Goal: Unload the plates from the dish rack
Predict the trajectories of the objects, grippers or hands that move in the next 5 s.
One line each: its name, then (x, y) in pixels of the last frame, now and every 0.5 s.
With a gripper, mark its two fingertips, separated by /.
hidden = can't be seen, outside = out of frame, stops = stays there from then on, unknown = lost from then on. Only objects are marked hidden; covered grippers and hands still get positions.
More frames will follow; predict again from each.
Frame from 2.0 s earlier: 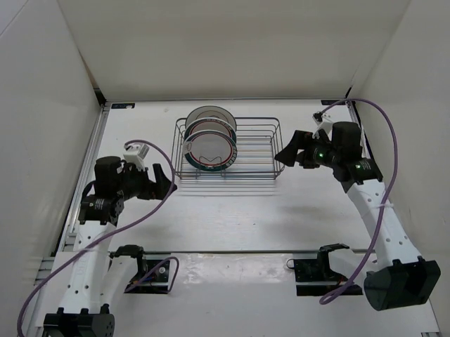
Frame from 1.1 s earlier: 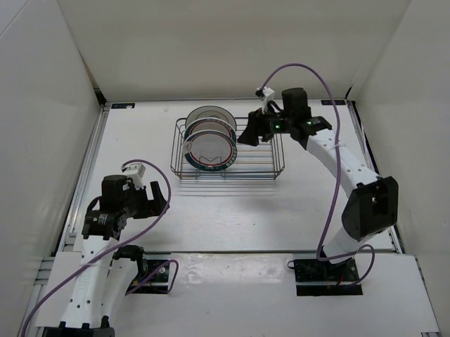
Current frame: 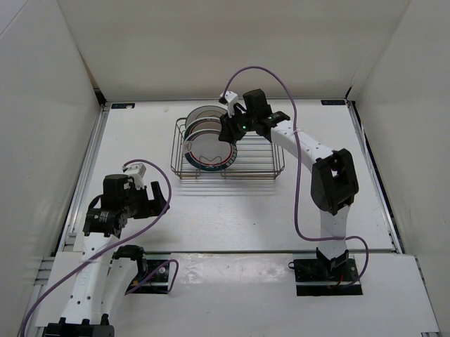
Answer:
green-rimmed plate: (210, 150) (207, 144) (208, 146) (208, 149) (208, 150) (213, 143) (237, 140) (260, 145) (254, 217) (249, 224) (250, 221)
robot's right gripper: (219, 138)/(223, 134) (221, 131)/(221, 131) (224, 136)/(224, 136) (225, 139)/(225, 139) (223, 139)/(223, 139) (227, 132)/(227, 132) (245, 105)/(245, 105) (286, 151)/(286, 151) (278, 224)/(278, 224) (269, 226)/(269, 226) (270, 224)/(274, 226)

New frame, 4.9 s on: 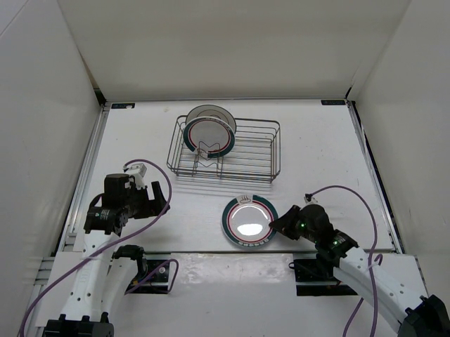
green-rimmed plate: (209, 137) (209, 137) (209, 137) (209, 137) (209, 137) (209, 137) (209, 137) (209, 137) (209, 138) (222, 129) (243, 115)
robot's right gripper: (270, 224)/(272, 225) (268, 221)/(276, 226) (278, 205)/(297, 211) (274, 189)/(290, 188) (243, 154)/(253, 147) (216, 130)/(222, 123) (209, 123)/(215, 113) (213, 124)/(214, 121) (213, 123)/(213, 123) (216, 124)/(216, 124) (230, 100)/(230, 100)

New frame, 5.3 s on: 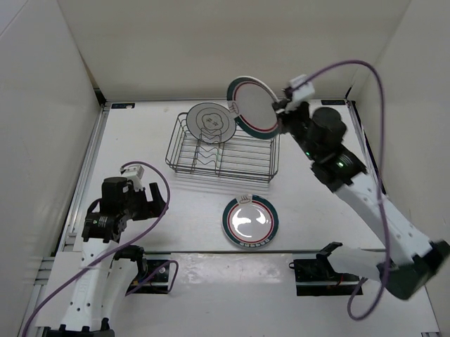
green-rimmed plate: (255, 107) (268, 168) (257, 216) (253, 215) (252, 219) stops
robot's left gripper: (145, 208)/(167, 206) (146, 208)/(168, 206) (146, 208)/(168, 206) (147, 208)/(168, 207) (147, 208)/(168, 207) (147, 209)/(168, 207) (147, 209)/(169, 207) (157, 189)/(178, 189) (169, 119)/(189, 128) (209, 90)/(224, 111) (209, 96)/(219, 111)
robot's right gripper: (274, 103)/(274, 103) (295, 186)/(295, 186) (275, 217)/(275, 217) (270, 215)/(272, 216) (271, 219)/(281, 222) (283, 220)/(285, 220) (285, 212)/(291, 213) (306, 209)/(316, 210) (303, 213)/(316, 212) (301, 213)/(315, 212) (299, 214)/(315, 212)

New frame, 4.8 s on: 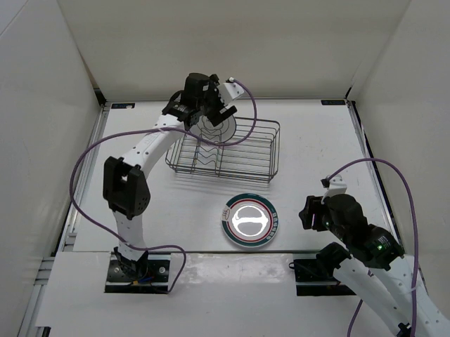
white plate with thin dark pattern: (211, 123) (211, 123) (211, 123) (214, 123) (217, 124) (221, 123) (222, 101) (206, 104) (179, 188) (187, 204) (193, 217)
wire dish rack: (224, 147) (224, 147) (224, 147) (230, 145) (233, 145) (236, 143) (243, 137) stops
robot's left gripper: (213, 93)/(224, 113) (204, 96)/(212, 108) (207, 102)/(214, 112) (207, 105)/(210, 109) (208, 108)/(210, 111) (211, 109)/(213, 111) (209, 92)/(210, 93) (184, 94)/(185, 94) (156, 182)/(157, 182) (167, 215)/(168, 215) (168, 217)/(172, 216)

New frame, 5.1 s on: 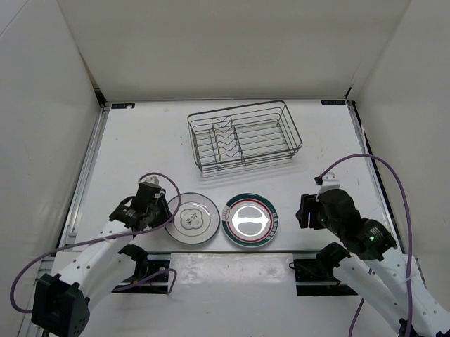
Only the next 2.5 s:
robot's left gripper: (166, 220)/(172, 218) (161, 227)/(172, 224) (152, 210)/(172, 208) (146, 212)/(168, 216) (149, 210)/(172, 215) (148, 209)/(171, 213)
robot's right gripper: (297, 214)/(313, 212) (296, 214)/(314, 212) (294, 214)/(317, 212) (296, 213)/(319, 211) (300, 210)/(324, 207) (299, 211)/(323, 208)

